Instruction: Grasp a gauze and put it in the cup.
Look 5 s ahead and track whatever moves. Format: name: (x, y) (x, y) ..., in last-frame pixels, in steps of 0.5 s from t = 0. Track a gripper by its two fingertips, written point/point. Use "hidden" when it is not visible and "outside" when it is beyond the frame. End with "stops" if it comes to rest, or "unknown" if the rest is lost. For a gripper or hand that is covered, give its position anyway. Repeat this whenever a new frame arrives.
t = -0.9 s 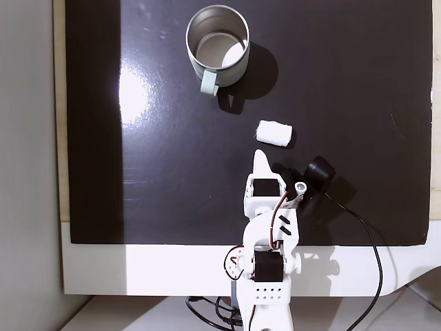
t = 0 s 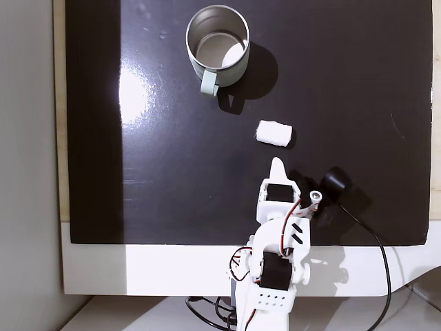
gripper: (279, 160)/(279, 159) (280, 154)/(281, 139) (275, 148)/(274, 125) (272, 150)/(270, 132) (273, 146)/(273, 141) (256, 101)/(256, 95) (228, 72)/(226, 66) (211, 56)/(209, 50) (202, 58)/(201, 52) (210, 53)/(204, 16) unknown

